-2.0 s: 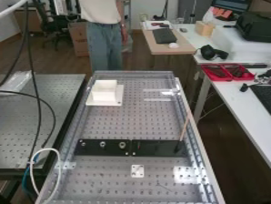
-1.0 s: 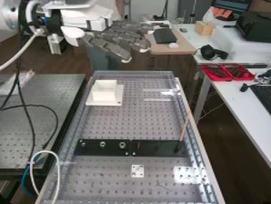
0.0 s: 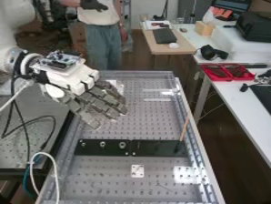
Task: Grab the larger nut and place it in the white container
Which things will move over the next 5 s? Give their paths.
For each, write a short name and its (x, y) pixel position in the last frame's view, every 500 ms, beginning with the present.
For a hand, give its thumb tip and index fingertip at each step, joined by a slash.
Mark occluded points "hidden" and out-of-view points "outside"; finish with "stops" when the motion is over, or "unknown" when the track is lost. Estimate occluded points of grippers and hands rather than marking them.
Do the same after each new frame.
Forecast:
five-fingered robot hand: (109, 101)/(125, 102) (101, 115)/(114, 115) (95, 128)/(106, 126) (96, 135)/(106, 133) (98, 140)/(107, 138) (100, 141)/(109, 139) (100, 143)/(108, 141) (100, 143)/(108, 142) stops
human hand in black glove on the left: (101, 11)/(108, 8) (101, 19)/(107, 17) (100, 26)/(107, 24) (100, 29)/(107, 28) (101, 32)/(107, 31) (101, 33)/(108, 32) (101, 33)/(108, 32) (101, 34)/(108, 33) stops

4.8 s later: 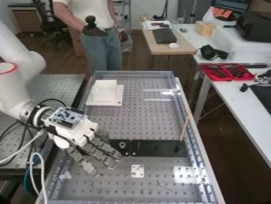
five-fingered robot hand: (99, 144)/(107, 143) (99, 144)/(106, 144) (99, 144)/(106, 144) (100, 143)/(107, 142) (100, 142)/(108, 140) (103, 128)/(111, 125) (110, 95)/(118, 93) (111, 80)/(120, 77) (110, 82)/(118, 79) (108, 84)/(121, 81) (114, 72)/(131, 68)
human hand in black glove on the left: (101, 35)/(107, 34) (101, 35)/(107, 35) (101, 35)/(107, 34) (102, 33)/(108, 32) (103, 32)/(109, 30) (104, 28)/(110, 26) (104, 20)/(111, 18) (104, 18)/(111, 16) (104, 21)/(110, 19) (104, 17)/(111, 15) outside

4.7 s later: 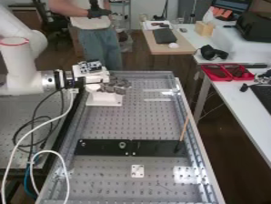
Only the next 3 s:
five-fingered robot hand: (108, 84)/(122, 81) (118, 64)/(137, 59) (130, 52)/(149, 44) (143, 52)/(159, 41) (150, 51)/(167, 39) (151, 49)/(169, 39) (149, 44)/(169, 32)

